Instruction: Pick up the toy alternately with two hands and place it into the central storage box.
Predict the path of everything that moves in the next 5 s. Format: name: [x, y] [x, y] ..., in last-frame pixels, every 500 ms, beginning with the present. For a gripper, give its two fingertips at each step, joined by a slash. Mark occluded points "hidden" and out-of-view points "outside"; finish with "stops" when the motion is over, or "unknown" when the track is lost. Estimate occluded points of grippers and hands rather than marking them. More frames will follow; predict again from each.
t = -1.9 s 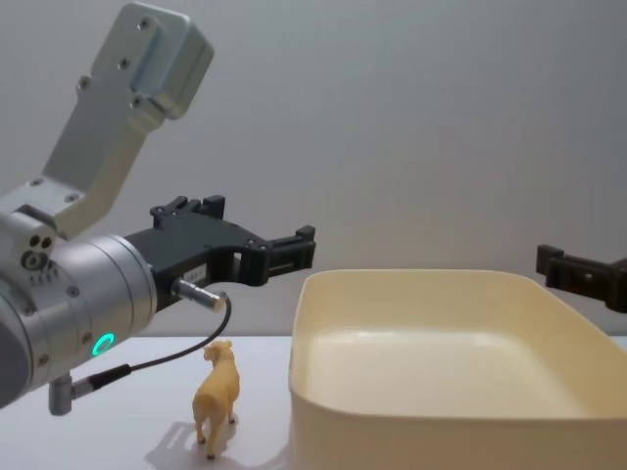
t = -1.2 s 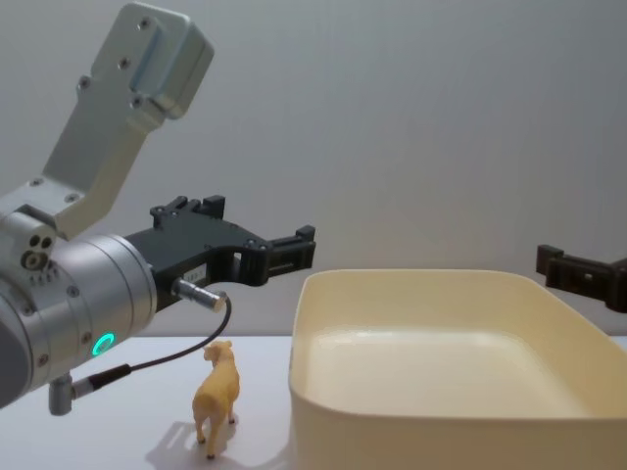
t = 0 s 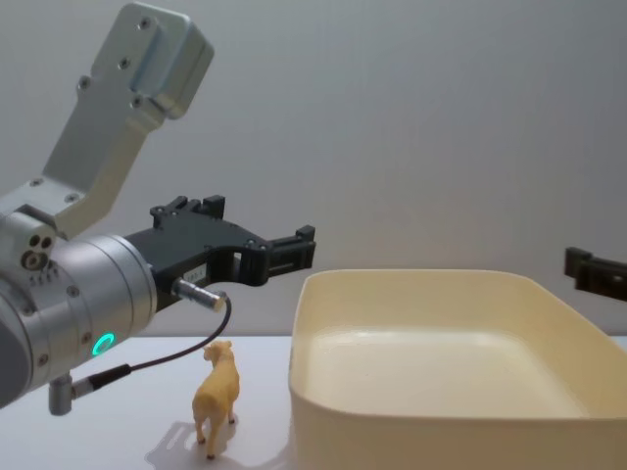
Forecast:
orange striped toy tiger: hidden hidden hidden hidden hidden hidden hidden hidden [591, 224] [495, 346] [473, 377]
robot's right gripper: [573, 234]/outside outside outside outside outside outside outside outside [591, 199]/[618, 197] [491, 183]/[539, 179] [503, 177]/[581, 172]

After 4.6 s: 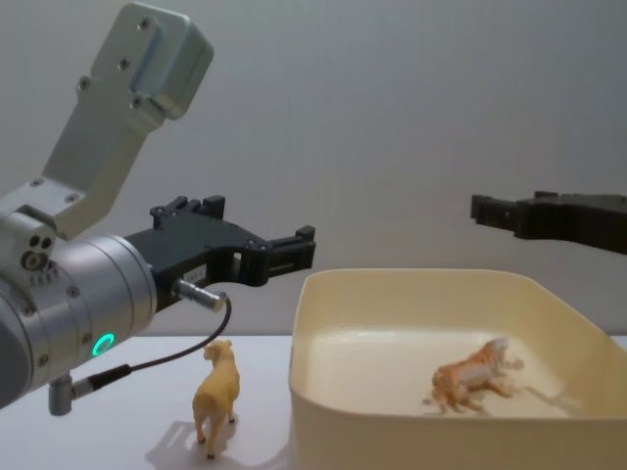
black toy panther: hidden hidden hidden hidden hidden hidden hidden [625, 221] [584, 226] [513, 388] [513, 397]
robot's left gripper: [216, 212]/[300, 242] [216, 212]/[300, 242] [216, 212]/[300, 242] [216, 212]/[300, 242] [216, 212]/[300, 242] [216, 212]/[300, 242] [217, 212]/[300, 242] [216, 212]/[300, 242] [216, 212]/[300, 242] [216, 212]/[300, 242] [190, 228]/[275, 256]
robot's right gripper: [480, 181]/[535, 177] [528, 178]/[607, 173] outside outside outside outside outside outside [581, 192]/[607, 191] [504, 217]/[556, 212] [475, 227]/[550, 218]

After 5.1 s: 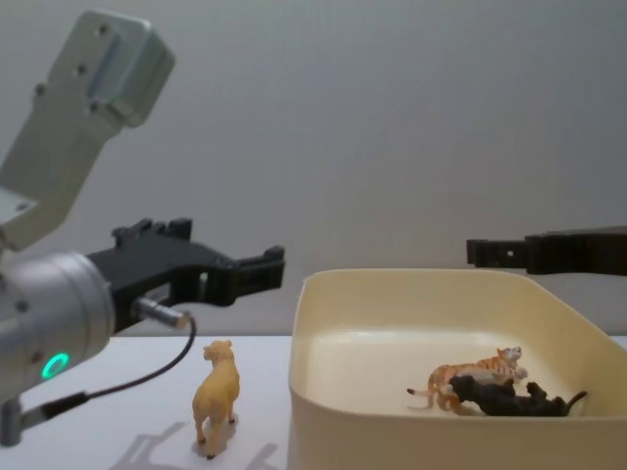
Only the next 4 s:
yellow toy cow: [217, 394] [217, 394] [217, 394] [217, 394] [218, 389] [223, 355] [230, 289] [273, 270] [339, 284]
robot's left gripper: [180, 239]/[266, 266] [154, 309]/[239, 333] [161, 364]/[241, 388] [172, 387]/[246, 406] [191, 396]/[235, 406] [196, 362]/[222, 369] [196, 280]/[222, 287] [239, 232]/[264, 239] [315, 214]/[339, 221]

